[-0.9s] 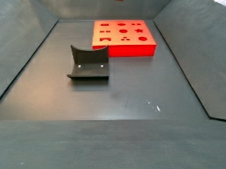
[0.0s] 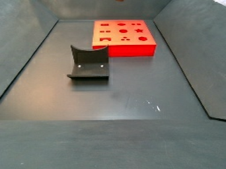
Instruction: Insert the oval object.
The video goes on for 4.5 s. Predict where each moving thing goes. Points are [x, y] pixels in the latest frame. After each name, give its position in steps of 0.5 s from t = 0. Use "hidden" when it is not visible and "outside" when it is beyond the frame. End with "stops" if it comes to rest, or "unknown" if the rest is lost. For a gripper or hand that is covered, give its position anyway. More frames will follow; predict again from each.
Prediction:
brown oval peg: [119, 0] [118, 1] [116, 2] [112, 4] [115, 9] [118, 11] [120, 11] [121, 12] stops

